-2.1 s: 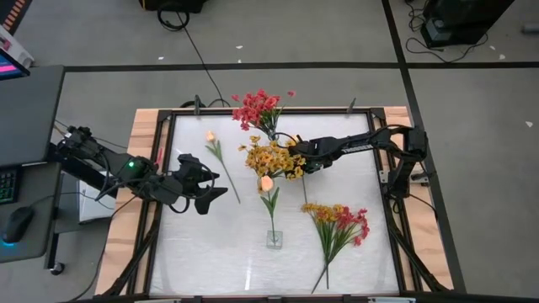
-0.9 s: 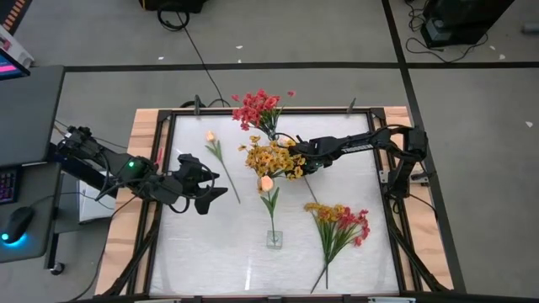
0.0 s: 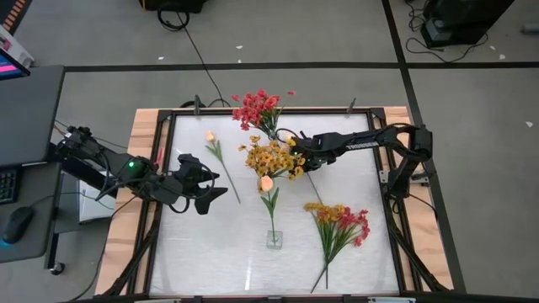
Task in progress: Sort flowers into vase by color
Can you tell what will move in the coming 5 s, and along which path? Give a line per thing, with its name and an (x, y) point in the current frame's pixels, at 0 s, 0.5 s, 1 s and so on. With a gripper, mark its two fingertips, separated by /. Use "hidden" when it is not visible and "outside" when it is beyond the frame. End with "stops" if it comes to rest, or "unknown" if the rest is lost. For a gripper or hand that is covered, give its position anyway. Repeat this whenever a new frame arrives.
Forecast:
peach tulip: (302, 167) (309, 155) (318, 137) (330, 125) (334, 133) (337, 141) (321, 156) (295, 175) (280, 191) (282, 195) (289, 198)
robot's right gripper: (305, 168)/(305, 168) (310, 156)/(310, 156) (319, 139)/(319, 139) (332, 129)/(332, 129) (342, 133)/(342, 133) (341, 149)/(341, 149) (321, 169)/(321, 169) (296, 186)/(296, 186) (281, 198)/(281, 198) (282, 205)/(282, 205) (289, 205)/(289, 205)

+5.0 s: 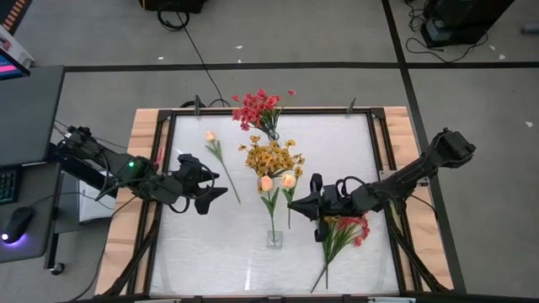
peach tulip: (289, 198) (287, 202) (283, 206) (281, 209) (280, 212) (278, 215) (277, 219) (276, 225) (275, 226) (269, 221) (265, 220)
robot's right gripper: (288, 205)/(288, 205) (285, 210)/(285, 210) (280, 215)/(280, 215) (279, 215)/(279, 214) (278, 217)/(278, 217) (277, 224)/(277, 224) (278, 227)/(278, 227) (278, 230)/(277, 226) (277, 229)/(277, 225) (278, 228)/(277, 223) (278, 232)/(276, 220)

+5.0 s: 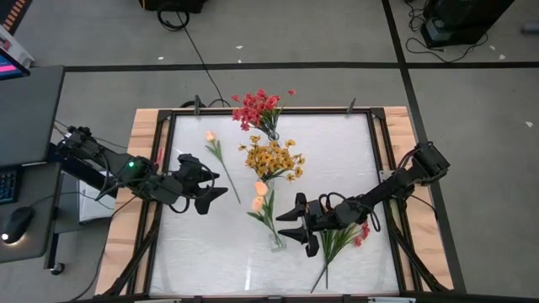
robot's left gripper: (220, 176)/(227, 189) (220, 176)/(227, 189) (220, 176)/(227, 189) (220, 176)/(227, 189) (220, 176)/(227, 189) (220, 174)/(227, 191) (222, 174)/(228, 191) (225, 173)/(231, 187) (230, 170)/(234, 179) (230, 136)/(234, 139) (215, 121)/(226, 122)
robot's right gripper: (278, 232)/(276, 220) (280, 229)/(278, 216) (289, 218)/(286, 204) (321, 193)/(317, 177) (343, 166)/(342, 151) (344, 161)/(347, 148) (344, 166)/(346, 153) (345, 183)/(344, 169) stops

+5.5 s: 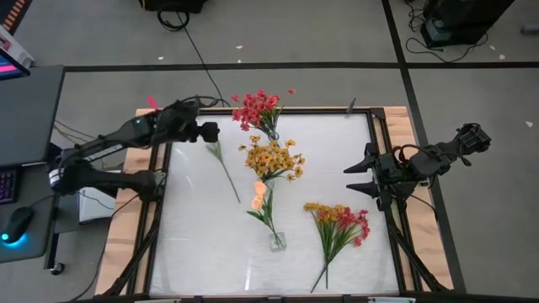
robot's left gripper: (205, 129)/(219, 130) (205, 137)/(220, 135) (208, 145)/(223, 142) (211, 153)/(226, 149) (213, 154)/(228, 149) (210, 155)/(225, 151) (213, 159)/(227, 155) (216, 158)/(224, 155) stops

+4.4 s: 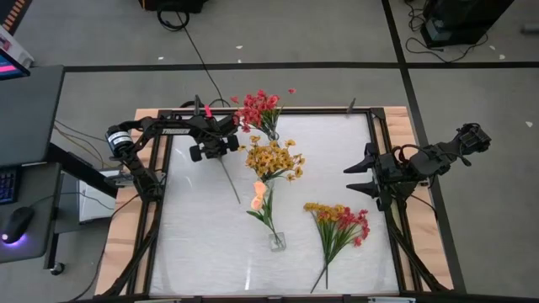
peach tulip: (221, 162) (219, 158) (217, 154) (215, 151) (213, 146) (211, 142) (207, 157) (201, 186) (198, 213) (206, 235) (225, 247)
robot's left gripper: (219, 157)/(221, 156) (219, 155)/(221, 154) (217, 150)/(219, 150) (215, 143)/(216, 142) (208, 131)/(209, 130) (206, 131)/(206, 131) (216, 144)/(216, 144) (219, 173)/(218, 174) (197, 217)/(197, 218) (210, 241)/(210, 241) (234, 250)/(234, 251)

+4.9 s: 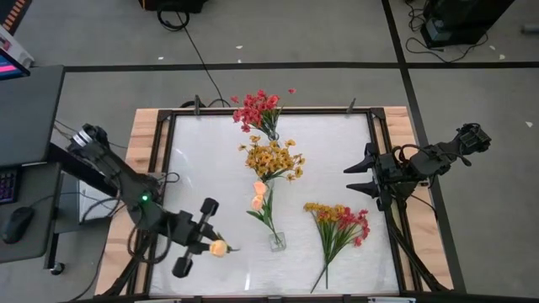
peach tulip: (222, 247) (238, 243) (254, 238) (267, 235) stops
robot's left gripper: (228, 251)/(228, 251) (250, 245)/(250, 245) (259, 233)/(259, 233) (270, 236)/(270, 236) (274, 233)/(274, 233) stops

